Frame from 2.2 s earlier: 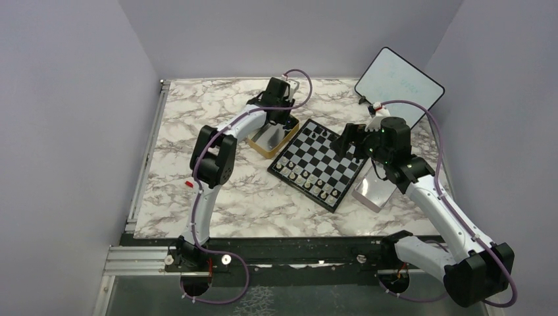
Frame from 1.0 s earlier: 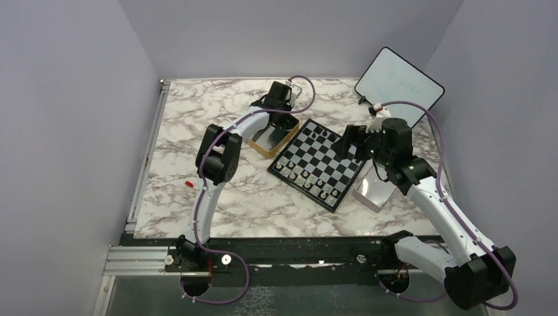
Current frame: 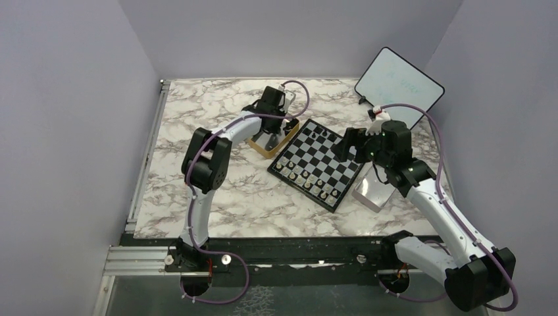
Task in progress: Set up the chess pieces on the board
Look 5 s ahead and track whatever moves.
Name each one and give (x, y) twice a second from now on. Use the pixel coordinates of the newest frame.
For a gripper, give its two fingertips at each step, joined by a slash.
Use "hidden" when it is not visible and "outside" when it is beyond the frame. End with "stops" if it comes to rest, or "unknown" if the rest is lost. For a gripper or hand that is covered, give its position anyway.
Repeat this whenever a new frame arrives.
black chess piece: (280, 134) (280, 134) (280, 134) (280, 134) (280, 134) (280, 134) hidden hidden hidden hidden (327, 155)
robot's left gripper: (274, 127)/(276, 128) (271, 131)/(272, 131) (272, 122)/(277, 124) (277, 119)/(283, 121) (278, 124)/(283, 126) (280, 124)/(282, 125) (280, 113)/(282, 114) (308, 120)/(310, 120) (327, 141)/(329, 141) (330, 143)/(332, 143) (326, 147)/(332, 150)
robot's right gripper: (333, 148)/(355, 146) (330, 153)/(350, 151) (327, 154)/(345, 152) (329, 154)/(347, 151) (330, 154)/(349, 151) (331, 154)/(349, 151) (332, 154)/(351, 151) (336, 157)/(356, 154) (340, 159)/(360, 156) stops

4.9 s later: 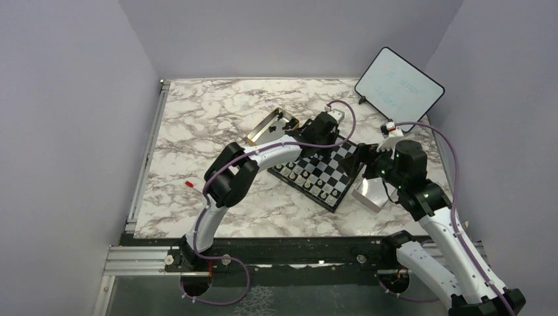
black chess piece: (327, 155) (327, 156) (327, 156) (327, 156) (327, 156) (327, 155) (331, 152) (336, 147) (338, 145) stops
robot's left gripper: (327, 148)/(331, 150) (316, 136)/(329, 141) (270, 123)/(287, 125) (254, 145)/(275, 152) (241, 149)/(264, 157) stops
robot's right gripper: (341, 161)/(361, 158) (340, 161)/(361, 159) (340, 159)/(352, 159) (334, 147)/(342, 147) (327, 149)/(337, 148) (327, 148)/(331, 148) (331, 141)/(334, 140) (336, 139)/(339, 139) stops

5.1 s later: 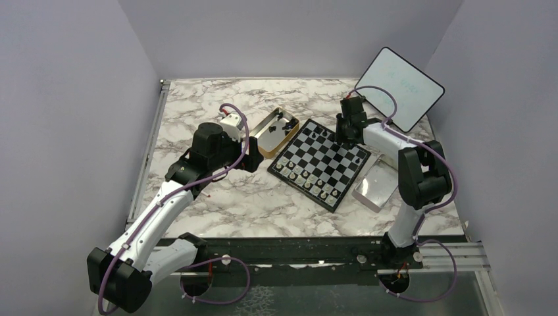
robot's left gripper: (240, 149)/(263, 157) (240, 149)/(263, 157) (237, 146)/(261, 152) (253, 108)/(274, 117) (271, 104)/(280, 111) (274, 117)/(278, 122) (273, 128)/(277, 133) (272, 127)/(277, 133) (268, 113)/(275, 118) (273, 116)/(283, 121) (265, 112)/(276, 115)
robot's right gripper: (338, 139)/(343, 139) (335, 134)/(347, 135) (336, 132)/(354, 133) (334, 146)/(351, 145) (336, 149)/(353, 147) (338, 151)/(354, 149) stops

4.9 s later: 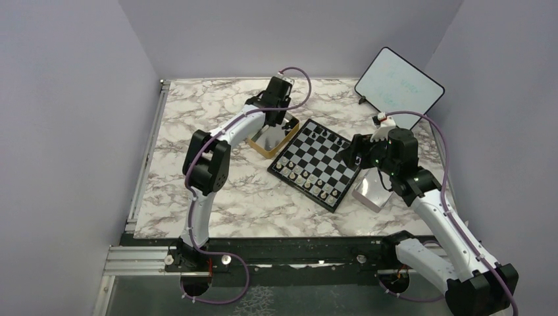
robot's left gripper: (267, 114)/(276, 117) (269, 114)/(278, 112) (271, 123)/(275, 121) (270, 122)/(274, 119) (270, 122)/(274, 119) (269, 121)/(273, 118) (265, 125)/(269, 122) (263, 127)/(269, 122) (265, 127)/(268, 124) stops

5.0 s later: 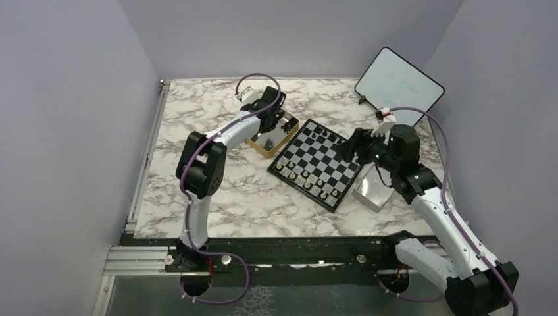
black chess piece: hidden hidden (281, 134) (285, 132) (285, 132) (285, 132) (285, 131) (299, 133) (340, 141) (352, 142) (356, 146)
robot's left gripper: (267, 125)/(269, 123) (274, 129)/(276, 127) (278, 131)/(280, 129) (281, 133)/(282, 131) (281, 131)/(282, 129) (279, 129)/(280, 127) (279, 132)/(282, 126) (274, 142)/(284, 130) (260, 143)/(282, 141) (252, 144)/(273, 157) (247, 140)/(268, 155)
robot's right gripper: (336, 147)/(351, 146) (316, 139)/(327, 139) (286, 140)/(295, 139) (280, 135)/(287, 135) (279, 133)/(285, 133) (280, 131)/(281, 131) (284, 130)/(284, 130) (299, 130)/(299, 130) (343, 137)/(343, 137) (354, 143)/(354, 143) (355, 146)/(355, 146)

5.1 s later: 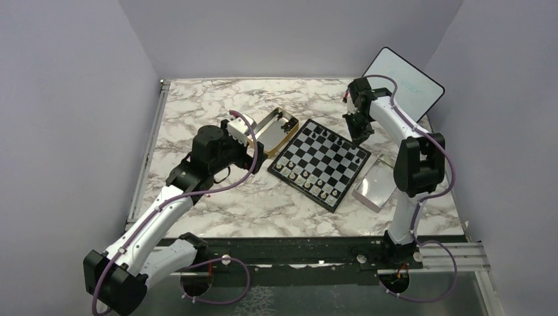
robot's left gripper: (246, 139)/(268, 155) (245, 139)/(266, 154) (244, 139)/(266, 154) (241, 140)/(264, 154) (234, 141)/(259, 149) (257, 116)/(276, 123) (276, 114)/(284, 117) stops
robot's right gripper: (355, 146)/(356, 146) (355, 148)/(356, 148) (354, 149)/(357, 148) (350, 146)/(359, 145) (348, 133)/(364, 133) (341, 139)/(363, 140) stops

